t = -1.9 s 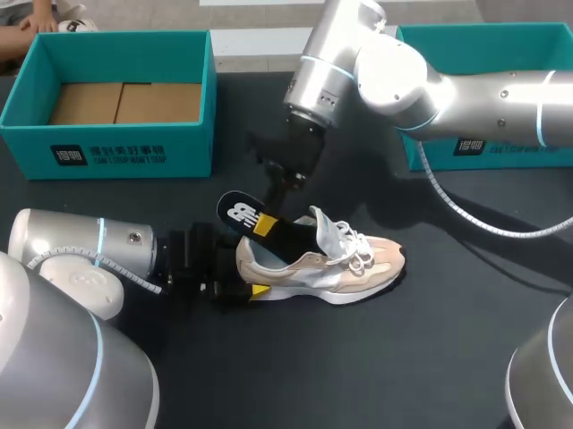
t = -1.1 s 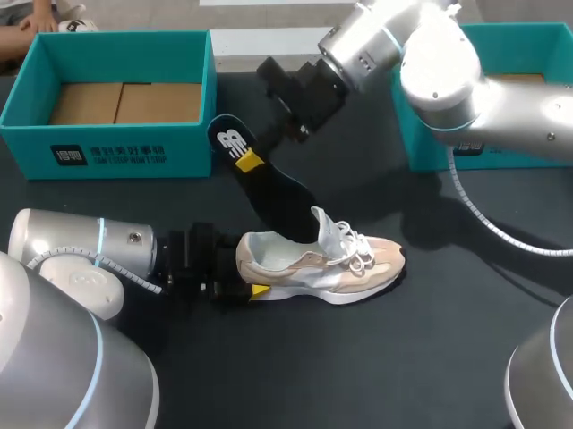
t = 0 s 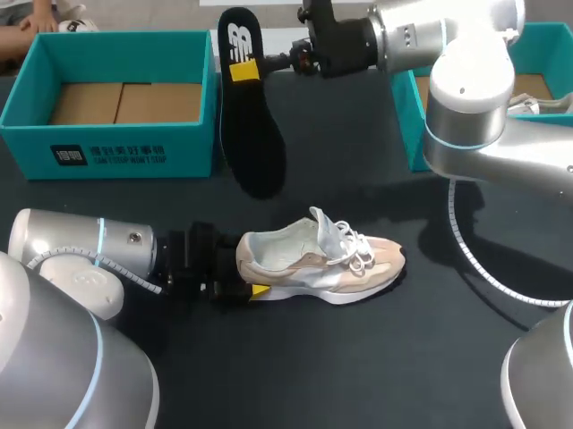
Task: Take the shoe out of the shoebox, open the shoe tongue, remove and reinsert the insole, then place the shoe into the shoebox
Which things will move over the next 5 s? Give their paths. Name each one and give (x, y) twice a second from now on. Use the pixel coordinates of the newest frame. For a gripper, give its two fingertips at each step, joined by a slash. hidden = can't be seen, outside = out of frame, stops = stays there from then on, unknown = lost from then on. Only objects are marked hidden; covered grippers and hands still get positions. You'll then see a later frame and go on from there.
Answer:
black and blue insole: (250, 109) (282, 101) (295, 121) (312, 147) (320, 153) stops
robot's left gripper: (263, 256)/(268, 291) (263, 256)/(268, 291) (263, 256)/(268, 291) (263, 256)/(268, 291) (263, 256)/(268, 291) (253, 257)/(258, 294) (236, 241)/(242, 280) (240, 240)/(245, 279) (244, 227)/(253, 261) (255, 225)/(265, 260) (261, 224)/(268, 263)
robot's right gripper: (231, 78)/(231, 78) (259, 65)/(259, 65) (270, 82)/(270, 82) (285, 105)/(286, 105) (293, 111)/(294, 111) stops

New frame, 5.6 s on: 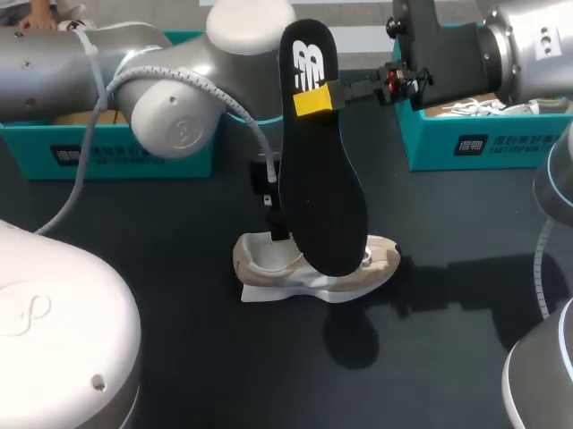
beige and white sneaker: (315, 262) (315, 262) (315, 257) (314, 243) (317, 236) (313, 230) (307, 224) (300, 219) (300, 221) (305, 230) (310, 238)
robot's left gripper: (277, 205)/(281, 243) (294, 219)/(298, 249) (301, 242)/(302, 247) (302, 227)/(302, 228) (310, 223)/(309, 224) (306, 214)/(305, 215) (307, 212)/(305, 212) (311, 217)/(310, 216) (310, 220)/(309, 219) (312, 221)/(310, 221) (320, 229)/(318, 229)

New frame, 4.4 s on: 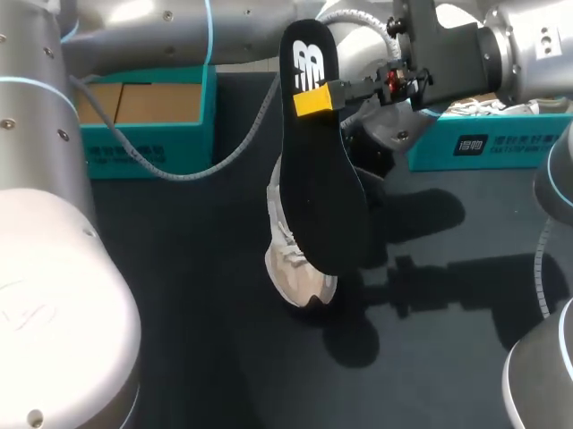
beige and white sneaker: (304, 228) (310, 237) (311, 243) stops
black and blue insole: (321, 153) (321, 153) (321, 153) (321, 153) (326, 149) (356, 131) (397, 114) (391, 131) (393, 131) (388, 122) (354, 128)
robot's left gripper: (312, 221)/(310, 220) (318, 227)/(317, 226) (319, 234)/(317, 234) (341, 222)/(313, 217) (354, 175)/(308, 174) (346, 142)/(297, 145) (324, 117)/(274, 125) (307, 108)/(261, 121) (305, 112)/(264, 131) (304, 117)/(276, 148) (298, 111)/(286, 148)
robot's right gripper: (295, 112)/(295, 112) (295, 112)/(295, 112) (295, 112)/(295, 112) (295, 112)/(295, 112) (295, 112)/(295, 112) (340, 73)/(340, 74) (384, 61)/(384, 62) (383, 81)/(383, 82) (386, 81)/(386, 82) (385, 75)/(385, 77) (349, 84)/(349, 86)

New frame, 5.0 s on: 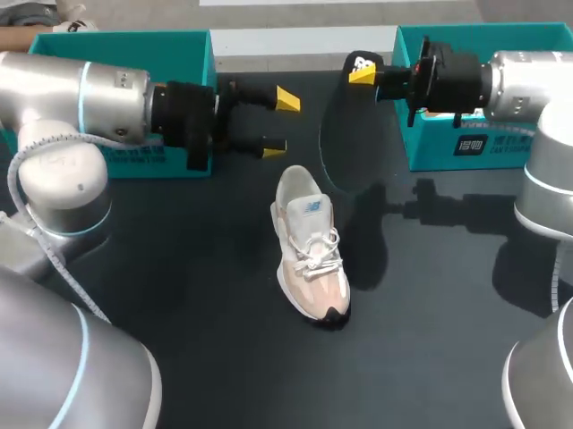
black and blue insole: (354, 128) (326, 132) (326, 131) (331, 130) (325, 130) (312, 130) (305, 139) (300, 150) (296, 146) (293, 141) (292, 143)
robot's left gripper: (298, 111)/(286, 148) (315, 114)/(311, 140) (327, 121)/(325, 137) (323, 133)/(323, 135) (316, 131)/(316, 134) (301, 132)/(301, 135) (301, 135)/(301, 138) (288, 147)/(288, 151) (287, 135)/(287, 139) (285, 132)/(285, 134) (280, 139)/(280, 140)
robot's right gripper: (349, 84)/(349, 86) (317, 93)/(317, 95) (316, 92)/(316, 93) (318, 90)/(318, 92) (338, 84)/(336, 111) (378, 84)/(373, 125) stops

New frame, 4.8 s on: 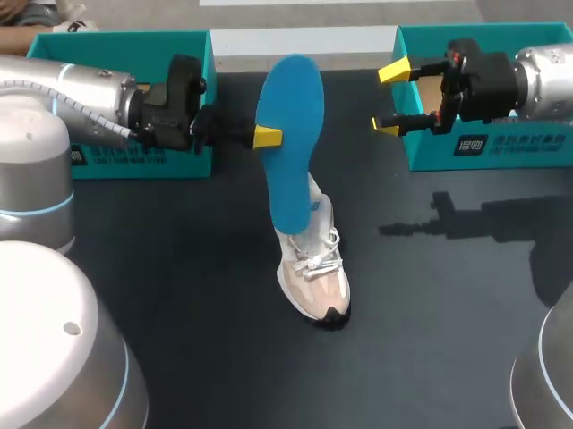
black and blue insole: (291, 139) (293, 151) (295, 161) (298, 171) (300, 181) (297, 171) stops
robot's left gripper: (281, 138)/(281, 139) (282, 139)/(282, 139) (287, 148)/(287, 146) (286, 155)/(286, 152) (290, 159)/(289, 157) (287, 148)/(287, 146) stops
robot's right gripper: (378, 85)/(373, 125) (378, 85)/(373, 125) (378, 85)/(373, 125) (378, 85)/(373, 125) (347, 91)/(359, 129) (323, 83)/(357, 119) (319, 90)/(366, 115) (293, 111)/(349, 117) (282, 116)/(342, 114) (256, 128)/(316, 123) (251, 131)/(311, 123)

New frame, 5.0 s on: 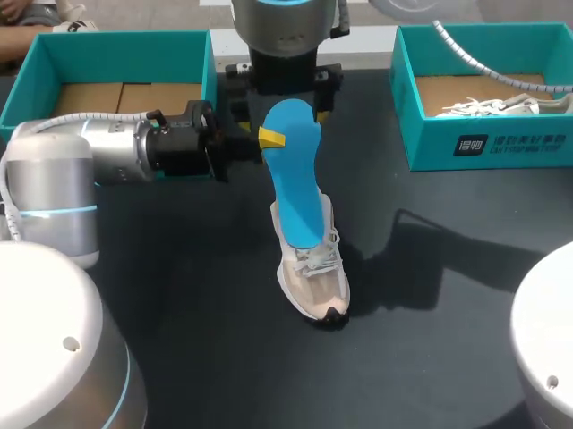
black and blue insole: (295, 171) (295, 171) (295, 171) (295, 171) (295, 171) (295, 171) (294, 162) (291, 139) (289, 116) (288, 102) (286, 108)
robot's left gripper: (284, 147)/(284, 145) (284, 147)/(284, 145) (284, 147)/(284, 145) (284, 147)/(284, 145) (284, 147)/(284, 145) (284, 147)/(284, 145) (282, 143)/(281, 141) (280, 126)/(280, 125) (282, 119)/(281, 120) (280, 110)/(279, 113) (279, 112)/(279, 116)
robot's right gripper: (251, 131)/(311, 123) (261, 118)/(322, 116) (315, 116)/(370, 126) (335, 117)/(376, 135) (345, 122)/(365, 149) (359, 128)/(364, 159) stops

